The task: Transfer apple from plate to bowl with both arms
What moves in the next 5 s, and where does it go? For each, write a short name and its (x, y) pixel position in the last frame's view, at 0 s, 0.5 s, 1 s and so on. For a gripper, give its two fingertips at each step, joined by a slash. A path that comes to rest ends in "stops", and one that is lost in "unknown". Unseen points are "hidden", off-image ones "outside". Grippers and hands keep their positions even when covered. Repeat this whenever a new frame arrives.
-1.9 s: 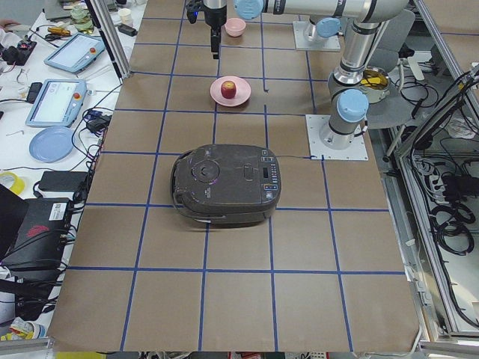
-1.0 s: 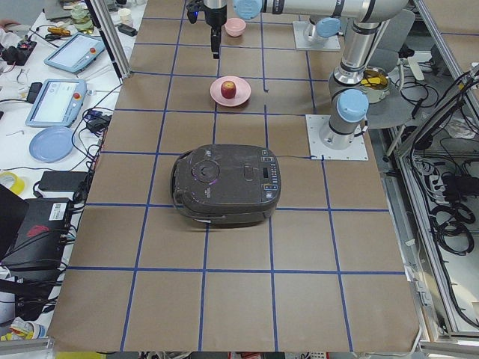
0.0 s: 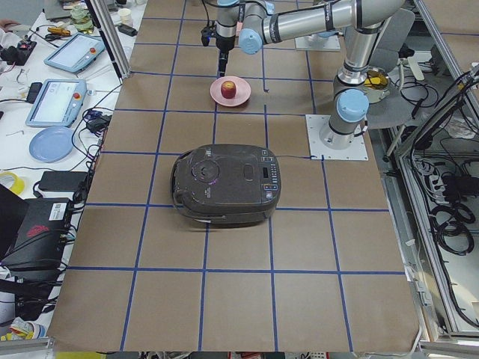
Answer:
red apple: (228, 89) (228, 89) (228, 89) (228, 89) (229, 89) (230, 90) (229, 84) (227, 74) (222, 63) (218, 51) (215, 42)
small pink bowl: hidden hidden hidden (234, 29) (231, 36) (227, 44) hidden hidden hidden hidden (225, 53)
robot's left gripper: (224, 81)/(226, 68) (226, 90)/(228, 77) (225, 93)/(227, 80) (226, 94)/(228, 80) (222, 95)/(224, 82) (224, 96)/(225, 86) (224, 91)/(225, 81) (221, 82)/(222, 71) (216, 66)/(213, 55) (210, 51)/(205, 39) (216, 52)/(210, 42)
robot's right gripper: outside (233, 16)/(232, 7) (238, 36)/(237, 27) (240, 37)/(240, 34) (236, 37)/(236, 36) (229, 49)/(228, 49) (230, 59)/(229, 57) (226, 49)/(223, 41) (217, 6)/outside outside outside

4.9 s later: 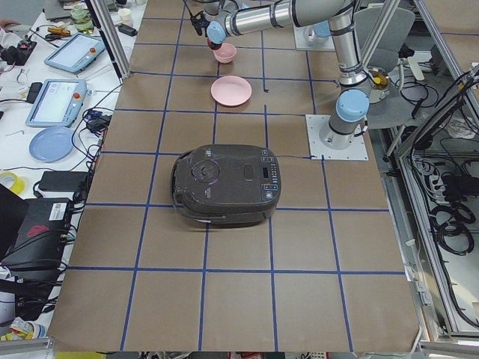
red apple: (214, 42) (219, 46) (223, 50) stops
robot's left gripper: (214, 51)/(209, 41) (222, 57)/(216, 48) (223, 59)/(217, 49) (221, 55)/(214, 42) (211, 53)/(207, 38) (207, 59)/(207, 44) (212, 64)/(211, 50) (215, 59)/(214, 45) (208, 58)/(207, 44) stops

